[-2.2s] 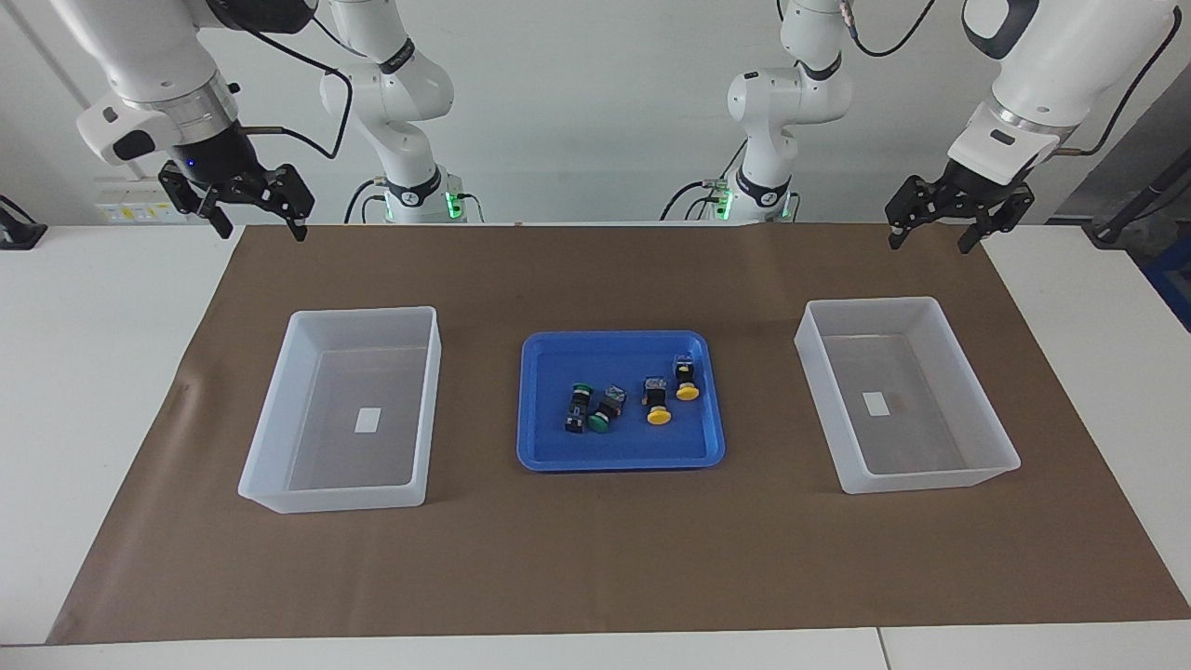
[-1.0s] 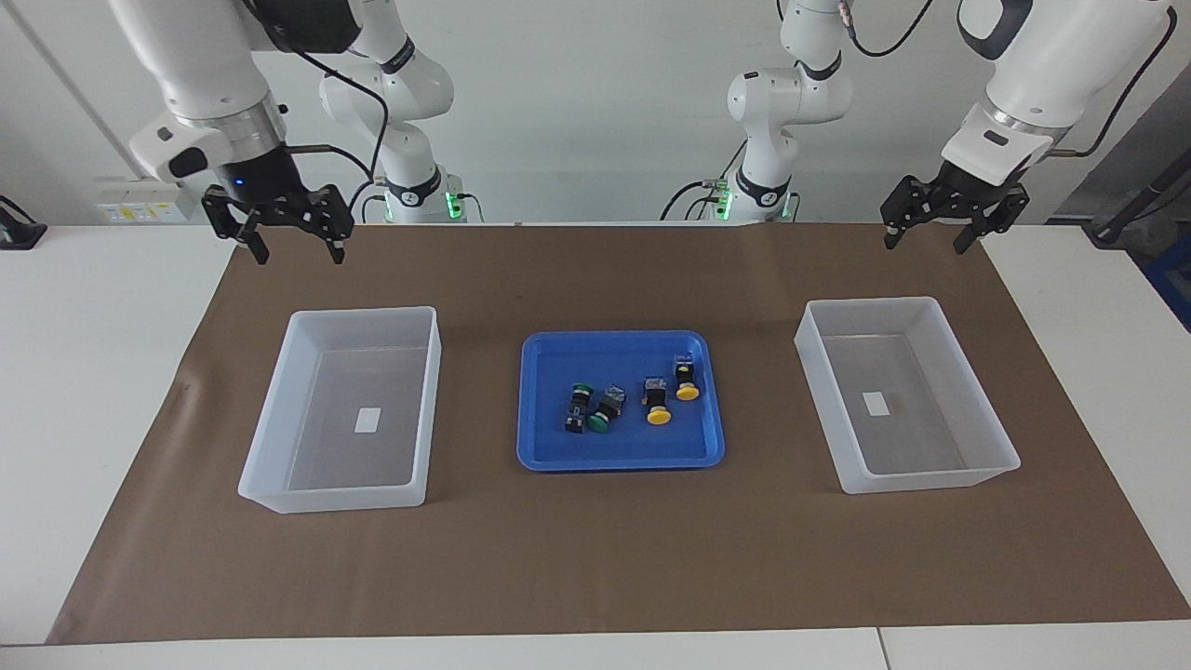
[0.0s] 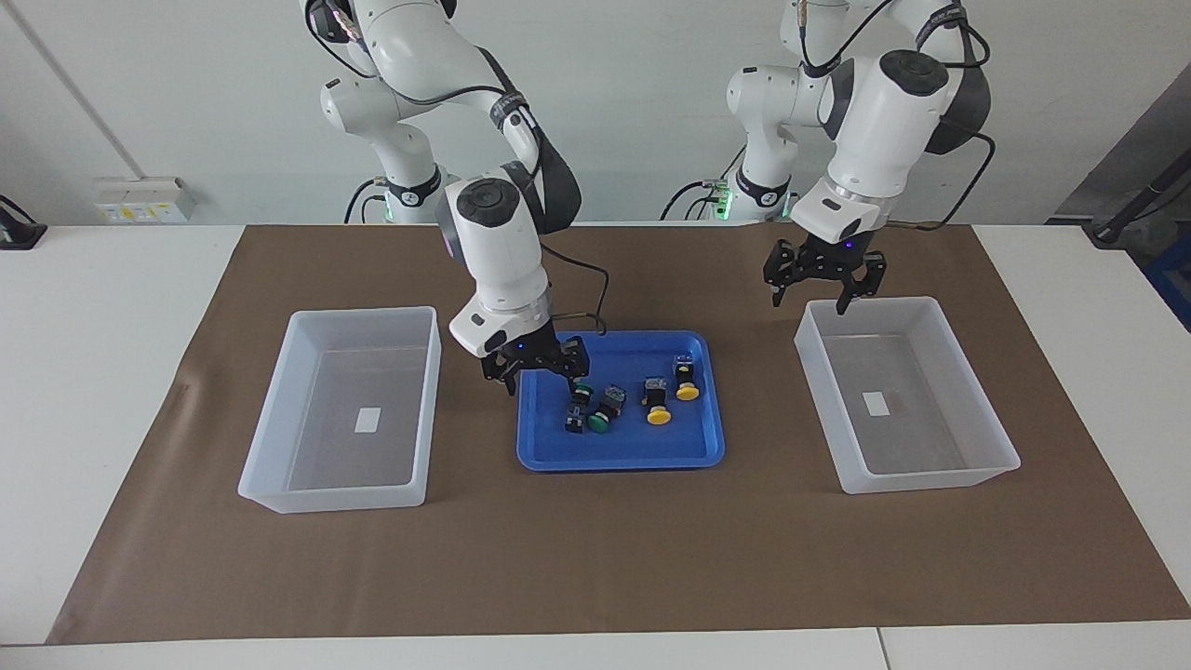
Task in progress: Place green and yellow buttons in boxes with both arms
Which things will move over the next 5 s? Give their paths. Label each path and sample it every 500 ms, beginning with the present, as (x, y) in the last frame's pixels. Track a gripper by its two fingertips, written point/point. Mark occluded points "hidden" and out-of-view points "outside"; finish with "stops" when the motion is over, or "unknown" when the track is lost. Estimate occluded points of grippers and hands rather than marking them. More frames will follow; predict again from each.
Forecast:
green push button: (579, 408) (579, 408) (579, 408) (559, 409) (468, 414) (380, 419) (349, 424) stops
yellow push button: (685, 378) (685, 378) (685, 378) (693, 378) (731, 377) (787, 380) (860, 400) (887, 419) (897, 438) (888, 451) (878, 454)
robot's left gripper: (778, 304)/(837, 311) (706, 342)/(759, 346) (682, 354)/(732, 358) (660, 376)/(690, 377) (674, 373)/(690, 373) (776, 379)/(794, 378) (876, 393)/(894, 391) (878, 417)/(896, 416) (879, 439)/(898, 438) (874, 446)/(894, 445) (871, 426)/(925, 424)
robot's right gripper: (515, 392)/(571, 390) (540, 400)/(590, 397) (549, 401)/(590, 399) (562, 401)/(583, 400) (502, 383)/(525, 382) (355, 410)/(380, 406) (338, 420)/(361, 415) (334, 429)/(360, 425) (320, 425)/(379, 416) (460, 394)/(515, 396) (551, 388)/(600, 398)

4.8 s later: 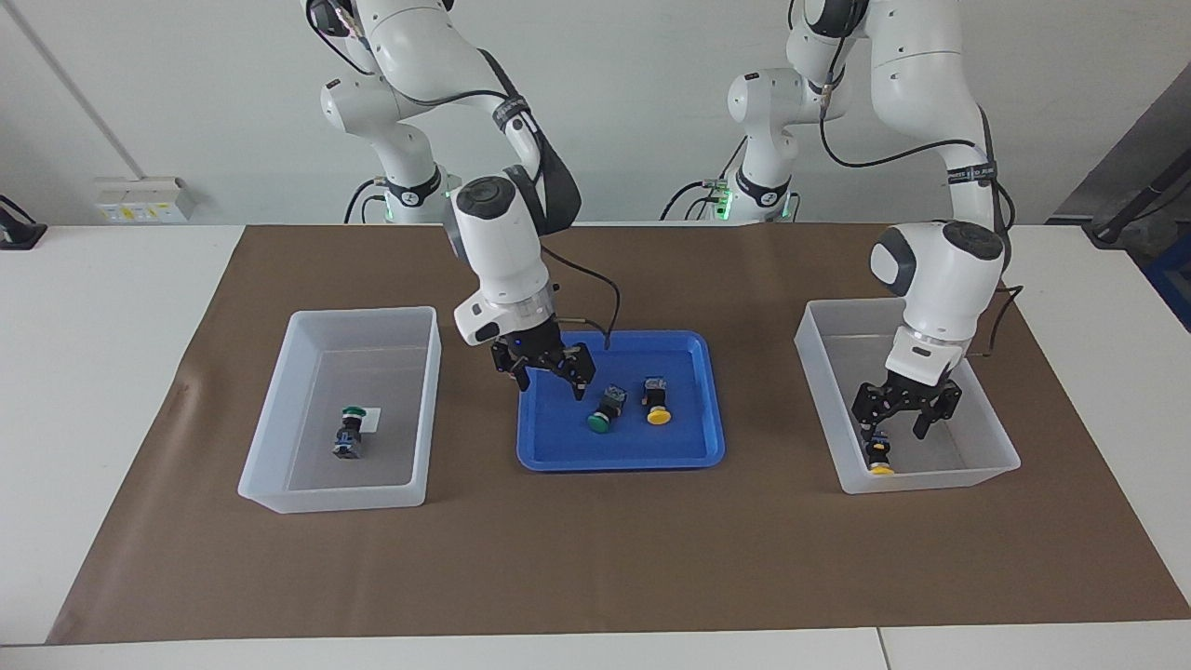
green push button: (607, 409) (606, 409) (605, 409) (564, 399) (424, 392) (385, 397) stops
yellow push button: (657, 402) (657, 402) (657, 402) (657, 402) (657, 402) (667, 406) (681, 411) (793, 406) (884, 402) (940, 406) (936, 429)
robot's left gripper: (871, 440)/(918, 437) (869, 397)/(926, 396) (808, 394)/(865, 395) (718, 400)/(773, 403) (646, 400)/(695, 401) (636, 399)/(670, 401) (664, 408)/(686, 408) (777, 399)/(801, 397) (872, 397)/(898, 396) (926, 397)/(951, 397) (917, 425)/(941, 425)
robot's right gripper: (527, 389)/(577, 397) (581, 393)/(627, 402) (591, 398)/(623, 404) (572, 391)/(595, 396) (417, 378)/(443, 378) (354, 386)/(379, 384) (366, 390)/(389, 388) (350, 390)/(400, 386) (308, 378)/(367, 373) (269, 300)/(335, 302) (243, 236)/(311, 238)

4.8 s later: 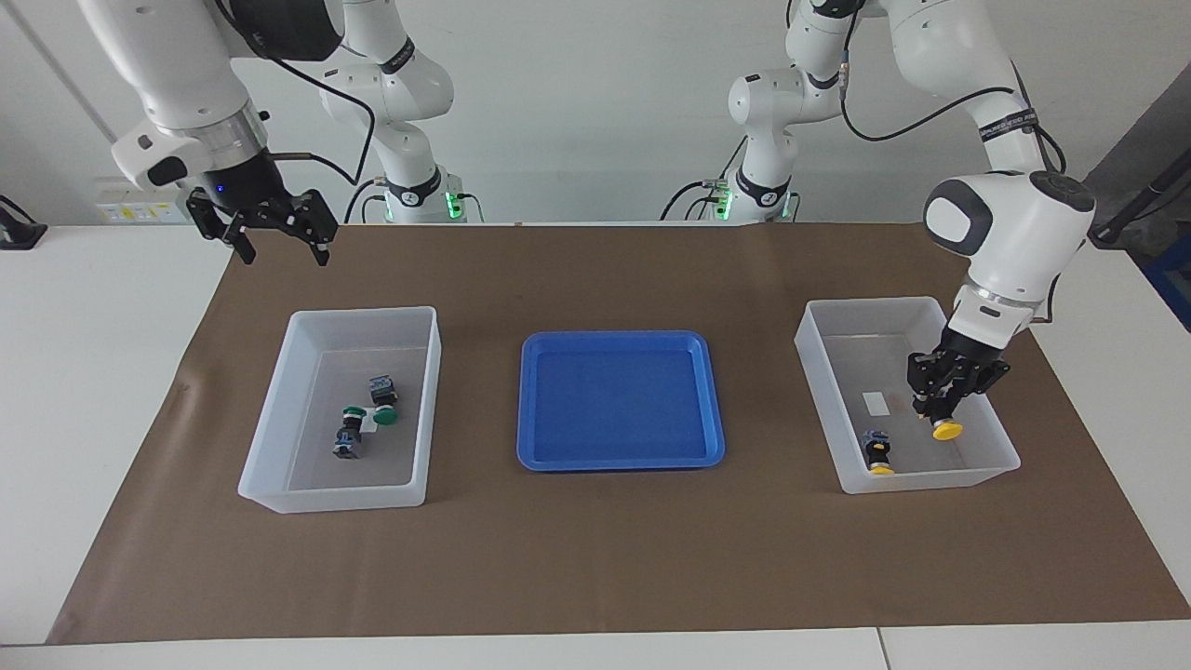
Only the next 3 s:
yellow push button: (942, 417) (931, 442) (916, 450) (906, 452) stops
robot's left gripper: (923, 411)/(948, 411) (912, 439)/(936, 438) (900, 448)/(923, 447) (890, 442)/(941, 440) (892, 408)/(945, 408) (850, 352)/(906, 354) (864, 317)/(925, 317)

